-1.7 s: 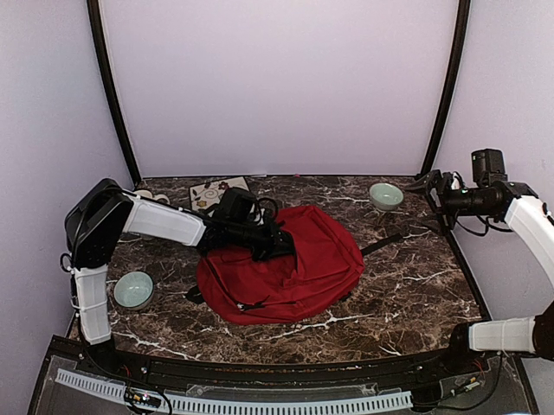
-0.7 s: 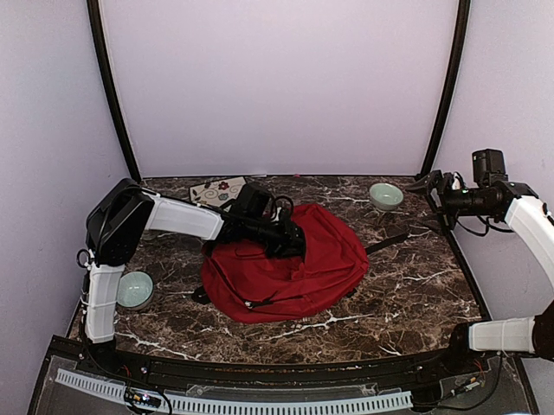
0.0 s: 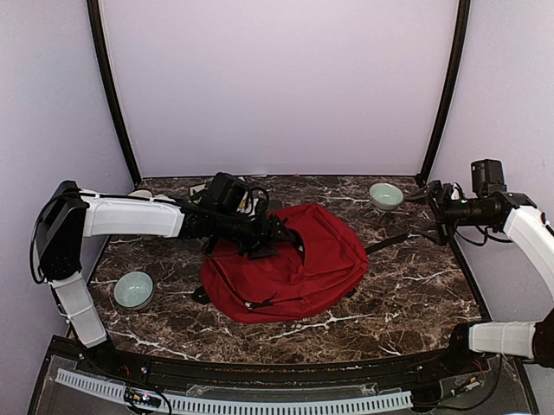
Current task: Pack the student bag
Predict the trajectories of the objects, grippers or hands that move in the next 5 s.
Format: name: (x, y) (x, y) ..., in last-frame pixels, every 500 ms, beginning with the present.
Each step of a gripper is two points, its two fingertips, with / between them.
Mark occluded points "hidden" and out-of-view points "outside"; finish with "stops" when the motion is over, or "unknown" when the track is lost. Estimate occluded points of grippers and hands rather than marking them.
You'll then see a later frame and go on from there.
robot's left gripper: (277, 252)/(294, 240) (259, 236)/(276, 228) (273, 207)/(286, 202) (259, 216)/(270, 211) (252, 229)/(261, 225) (245, 229)/(254, 226) (244, 232)/(253, 228) (244, 231)/(253, 227) (245, 221)/(254, 217) (239, 230)/(254, 220) (244, 233)/(258, 217)
robot's right gripper: (407, 199)/(417, 229) (405, 197)/(417, 224) (389, 186)/(404, 207) (336, 191)/(354, 207) (289, 211)/(307, 222) (278, 214)/(292, 224) (271, 213)/(282, 224) (276, 215)/(278, 218) (280, 222)/(280, 222) (281, 225)/(281, 225) (286, 234)/(286, 234)

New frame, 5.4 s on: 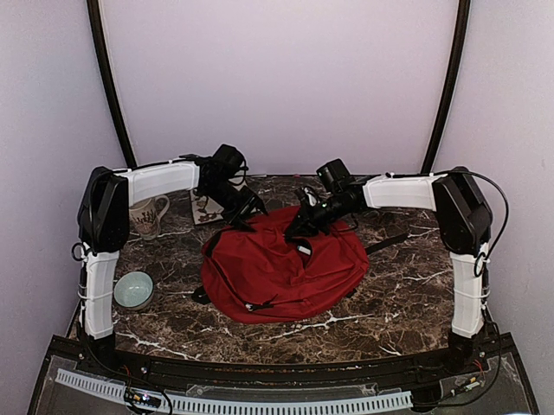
robot's left gripper: (256, 231)/(268, 217) (267, 229)/(277, 216) (273, 225)/(285, 212) (270, 229)/(279, 220) (273, 229)/(274, 228) (270, 226)/(270, 225) (265, 223)/(266, 223) (267, 222)/(267, 222) (266, 223)/(267, 223) (264, 225)/(264, 224) (262, 227)/(263, 227)
robot's right gripper: (287, 234)/(287, 234) (284, 228)/(284, 228) (285, 228)/(285, 228) (285, 229)/(285, 229) (285, 229)/(285, 229) (288, 237)/(288, 237) (293, 246)/(293, 246) (298, 249)/(298, 249) (303, 251)/(303, 251) (306, 261)/(306, 261) (310, 264)/(310, 264)

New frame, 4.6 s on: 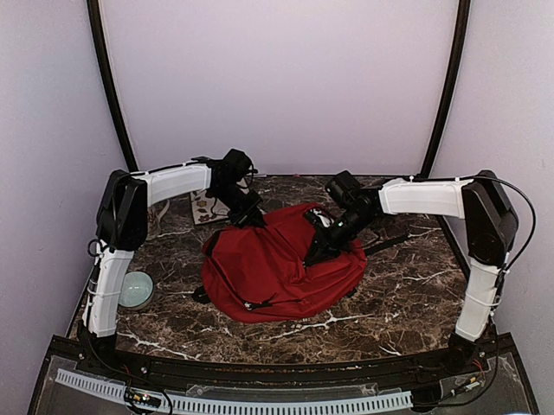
robot's left gripper: (263, 226)/(264, 225) (262, 226)/(263, 226) (263, 224)/(264, 223) (251, 215)/(261, 206) (223, 190)/(238, 181) (149, 168)/(183, 158) (116, 208)/(148, 204) (123, 214)/(152, 213) (129, 220)/(157, 221) stops
robot's right gripper: (307, 262)/(307, 262) (310, 263)/(310, 263) (303, 251)/(307, 251) (311, 228)/(316, 228) (344, 191)/(354, 193) (361, 146)/(383, 150) (384, 133)/(408, 139) (397, 115)/(424, 124) (400, 114)/(427, 125) (395, 131)/(421, 143) (392, 137)/(417, 149)

